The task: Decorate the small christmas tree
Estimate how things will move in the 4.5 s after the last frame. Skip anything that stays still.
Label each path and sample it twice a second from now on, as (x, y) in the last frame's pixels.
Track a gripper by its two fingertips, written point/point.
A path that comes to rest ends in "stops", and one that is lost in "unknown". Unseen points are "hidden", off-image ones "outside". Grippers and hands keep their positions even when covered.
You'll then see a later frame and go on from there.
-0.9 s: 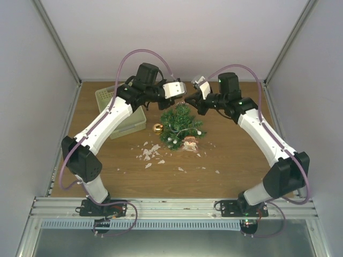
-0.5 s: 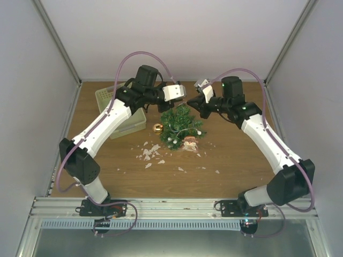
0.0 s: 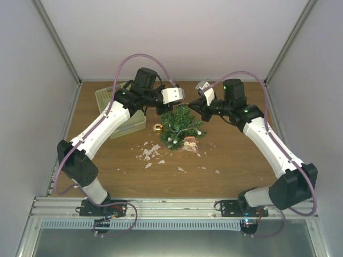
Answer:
robot's left gripper: (179, 102)/(179, 102) (178, 105)/(178, 105) (177, 108)/(177, 108) (175, 109)/(175, 109) (173, 107)/(174, 108) (172, 100)/(175, 113) (169, 93)/(173, 110) (154, 75)/(162, 98) (105, 86)/(124, 95) (96, 95)/(116, 98)
robot's right gripper: (190, 105)/(190, 105) (186, 111)/(186, 110) (185, 113)/(186, 113) (186, 117)/(187, 115) (187, 119)/(189, 116) (188, 119)/(191, 115) (192, 116)/(199, 110) (210, 103)/(230, 95) (239, 98)/(261, 99) (236, 108)/(256, 110)

